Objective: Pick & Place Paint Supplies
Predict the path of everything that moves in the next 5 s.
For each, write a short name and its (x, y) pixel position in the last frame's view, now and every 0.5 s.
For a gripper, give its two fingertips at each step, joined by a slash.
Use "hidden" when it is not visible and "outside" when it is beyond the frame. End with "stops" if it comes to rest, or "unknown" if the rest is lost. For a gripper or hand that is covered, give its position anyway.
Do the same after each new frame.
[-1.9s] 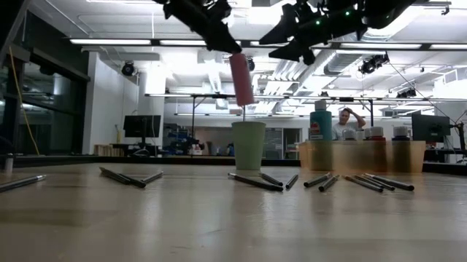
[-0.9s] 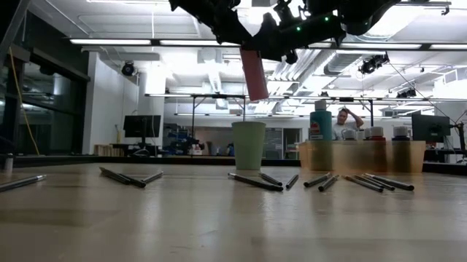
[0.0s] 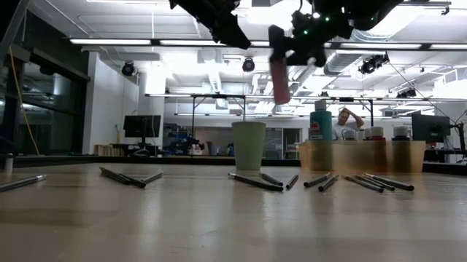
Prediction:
pink paint bottle: (279, 77) (307, 98) (330, 116) (339, 121) (342, 118) (344, 111) (358, 122) (356, 129) (355, 134) stops
robot's right gripper: (269, 58)/(279, 62) (302, 80)/(314, 80) (315, 99)/(328, 100) (326, 108)/(340, 108) (330, 98)/(345, 99) (331, 93)/(345, 94) (345, 101)/(360, 103) (344, 107)/(359, 110) (341, 115)/(356, 115) (339, 119)/(355, 119) (338, 121)/(354, 122)

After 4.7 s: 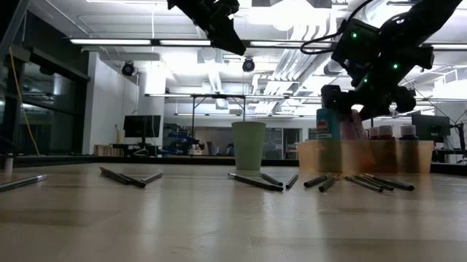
pink paint bottle: (355, 137) (355, 137) (353, 148) (358, 157) stops
robot's left gripper: (242, 42)/(244, 39) (242, 42)/(244, 39) (242, 42)/(244, 39) (242, 43)/(244, 39) (238, 47)/(240, 43) (205, 41)/(208, 36) (173, 41)/(176, 32) (116, 19)/(119, 3) outside outside outside
robot's right gripper: (339, 120)/(355, 120) (337, 122)/(354, 122) (332, 119)/(354, 121) (333, 111)/(354, 113) (308, 78)/(325, 85) (288, 50)/(300, 63) (284, 36)/(291, 50) (292, 40)/(297, 53) (292, 40)/(297, 53) (300, 57)/(307, 69) (310, 63)/(317, 78)

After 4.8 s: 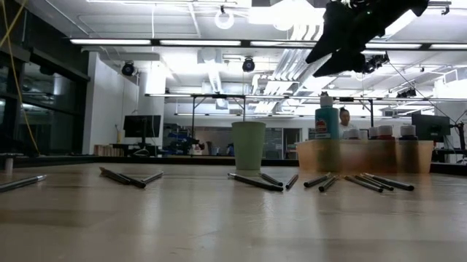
pink paint bottle: hidden hidden hidden hidden hidden hidden hidden hidden (129, 38) (195, 47) (246, 48)
robot's left gripper: outside outside outside outside outside outside outside outside outside outside (238, 9)/(239, 4)
robot's right gripper: (305, 63)/(313, 76) (311, 60)/(317, 76) (318, 60)/(323, 77) (325, 63)/(329, 78) (324, 62)/(329, 78) (323, 62)/(329, 78) (323, 62)/(329, 78) (323, 62)/(329, 78) (313, 49)/(318, 67) (280, 4)/(280, 25) (251, 5)/(255, 21)

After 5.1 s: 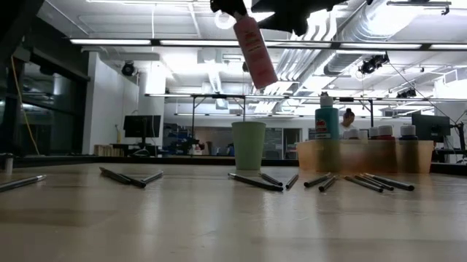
pink paint bottle: (255, 48) (259, 45) (257, 45) (257, 47) (262, 53) (283, 60) (301, 90) (312, 119) (314, 128) (316, 138) (315, 146)
robot's left gripper: (241, 7)/(242, 2) (248, 1)/outside (246, 2)/outside (244, 4)/outside (244, 5)/outside (235, 11)/(237, 4) (234, 14)/(239, 7) stops
robot's right gripper: (251, 10)/(255, 24) (243, 23)/(251, 35) (231, 19)/(239, 29) (232, 20)/(238, 29) (234, 26)/(240, 35) (263, 46)/(273, 51) (284, 72)/(295, 77) (301, 95)/(312, 100) (300, 106)/(311, 111) (300, 119)/(311, 122) (297, 118)/(312, 123)

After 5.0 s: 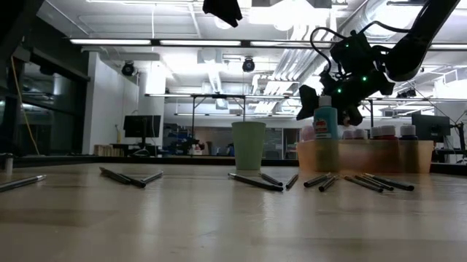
robot's left gripper: (234, 15)/(238, 8) (234, 15)/(238, 8) (228, 18)/(231, 10) (213, 27)/(215, 19) (215, 25)/(217, 17) (212, 21)/(210, 11) (189, 32)/(186, 21) (167, 36)/(164, 25) (159, 40)/(155, 29) stops
robot's right gripper: (297, 118)/(312, 123) (297, 100)/(310, 106) (284, 65)/(291, 76) (279, 62)/(288, 73) (336, 102)/(357, 111) (359, 141)/(387, 142) (365, 166)/(394, 164) (368, 174)/(398, 173) (373, 175)/(405, 173) (381, 179)/(415, 177) (380, 182)/(415, 182)

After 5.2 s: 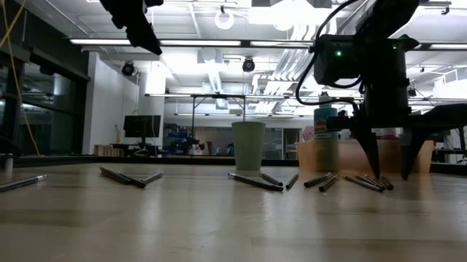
black paintbrush: (386, 182) (395, 182) (411, 183) (415, 183) (407, 182) (407, 182) (407, 182) (392, 171) (377, 159) (332, 117) (279, 66)
robot's left gripper: (159, 40)/(155, 29) (159, 40)/(155, 29) (159, 40)/(155, 29) (159, 40)/(155, 29) (159, 39)/(155, 28) (159, 39)/(155, 28) (159, 39)/(155, 28) (158, 40)/(155, 28) (159, 40)/(155, 28) (159, 39)/(156, 28) (166, 18)/(163, 5)
robot's right gripper: (381, 182)/(406, 183) (387, 183)/(394, 183) (387, 183)/(390, 183) (385, 182)/(386, 182) (378, 180)/(378, 180) (378, 178)/(378, 178) (371, 175)/(371, 175) (366, 175)/(366, 175) (355, 152)/(355, 152) (310, 90)/(310, 90) (278, 29)/(278, 29)

